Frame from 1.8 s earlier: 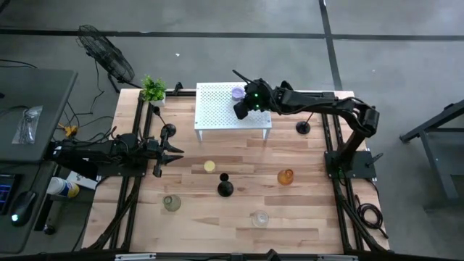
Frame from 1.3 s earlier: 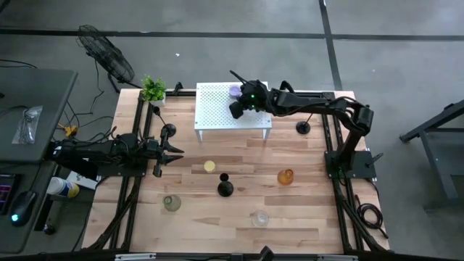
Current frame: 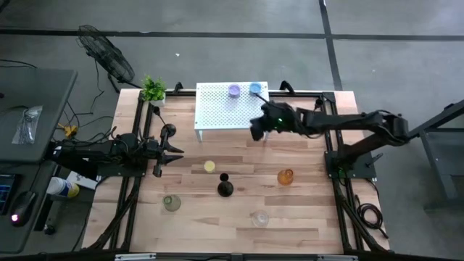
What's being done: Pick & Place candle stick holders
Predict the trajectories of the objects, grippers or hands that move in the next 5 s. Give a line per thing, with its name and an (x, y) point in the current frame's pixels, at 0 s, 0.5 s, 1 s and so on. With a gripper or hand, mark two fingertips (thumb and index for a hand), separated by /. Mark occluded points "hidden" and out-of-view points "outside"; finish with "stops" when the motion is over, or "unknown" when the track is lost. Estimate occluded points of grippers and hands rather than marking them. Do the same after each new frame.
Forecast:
robot's left gripper: (184, 153)/(184, 157) (184, 153)/(184, 157) (184, 153)/(184, 157) (184, 153)/(184, 157) (184, 153)/(184, 157) (184, 153)/(184, 157) (184, 153)/(184, 157) (184, 153)/(184, 157) (185, 156)/(184, 160) (196, 157)/(197, 160) (201, 159)/(208, 164)
robot's right gripper: (249, 122)/(249, 122) (266, 147)/(266, 147) (279, 157)/(279, 157) (286, 157)/(286, 157) (291, 158)/(291, 158) stops

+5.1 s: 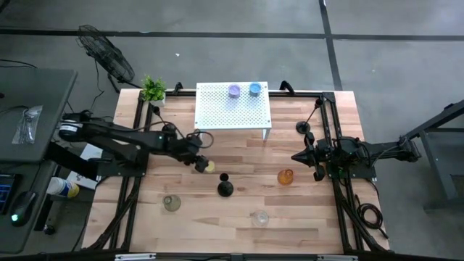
yellow candle in glass: (210, 167) (210, 167) (210, 167) (210, 167) (209, 167) (208, 167) (207, 167) (206, 167) (205, 167) (202, 162) (200, 150)
robot's left gripper: (202, 159)/(209, 164) (200, 160)/(206, 164) (200, 160)/(207, 164) (199, 160)/(206, 164) (199, 161)/(206, 164) (201, 163)/(204, 165) (202, 164)/(203, 165) (203, 165)/(203, 165) (205, 164)/(205, 164) (202, 154)/(202, 154) (203, 145)/(203, 145)

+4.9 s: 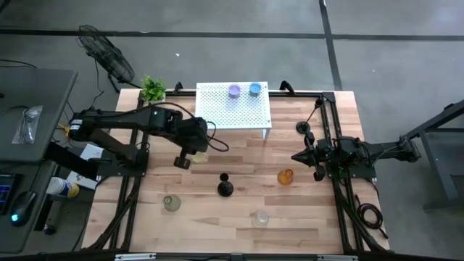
yellow candle in glass: (200, 156) (202, 128) (216, 93) (214, 87) (212, 81) (212, 83) (212, 85) (212, 86) stops
hand on the left: outside outside (180, 248)/(173, 233) (173, 252)/(173, 236) (165, 257)/(173, 238) outside outside outside outside outside outside
hand on the right: outside outside outside outside (175, 258)/(175, 250) (191, 252)/(187, 239) (202, 248)/(195, 231) (207, 244)/(201, 228) (208, 243)/(203, 227) stops
robot's left gripper: (202, 148)/(202, 148) (204, 122)/(204, 122) (211, 99)/(211, 99) (215, 85)/(215, 85) (211, 75)/(211, 75) (207, 77)/(207, 77) (206, 81)/(206, 81) (206, 81)/(206, 81) stops

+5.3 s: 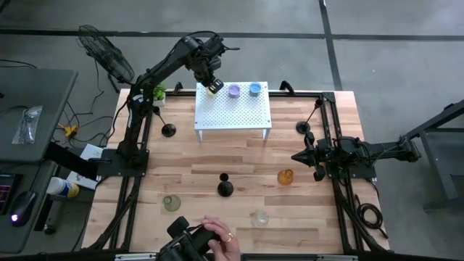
hand on the right: (210, 241)/(205, 225) (209, 242)/(204, 226) (208, 243)/(204, 228) (203, 252)/(199, 235) outside outside outside outside outside outside outside
robot's left gripper: (208, 84)/(208, 85) (208, 84)/(208, 85) (207, 82)/(209, 85) (204, 76)/(208, 81) (201, 74)/(205, 80) (195, 76)/(200, 82) (175, 99)/(181, 104) (149, 101)/(157, 104) (149, 108)/(156, 111) (155, 115)/(165, 122) (157, 121)/(167, 125)

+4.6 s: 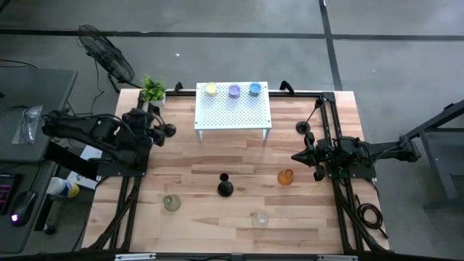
robot's left gripper: (155, 117)/(165, 123) (157, 119)/(167, 123) (165, 121)/(175, 124) (164, 124)/(173, 128) (157, 120)/(166, 123) (151, 114)/(162, 115) (154, 113)/(164, 115) (159, 114)/(163, 115) (160, 114)/(161, 114) (162, 116)/(162, 116) (161, 117)/(170, 119)

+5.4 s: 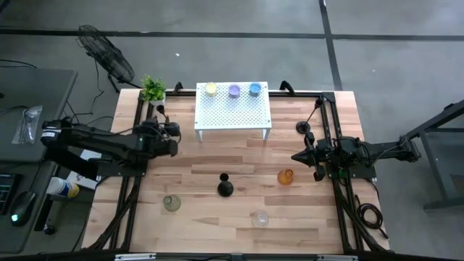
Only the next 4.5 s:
black candlestick holder: (168, 120) (169, 120) (168, 120) (168, 119) (171, 116) (173, 112) (179, 106) (189, 100) (208, 96) (211, 94)
robot's left gripper: (158, 114)/(168, 115) (159, 111)/(169, 112) (161, 111)/(166, 112) (164, 112)/(165, 112) (171, 111)/(172, 111) (176, 104)/(177, 104) (172, 94)/(173, 94) (194, 91)/(195, 92) (210, 85)/(210, 85) (215, 82)/(215, 83)

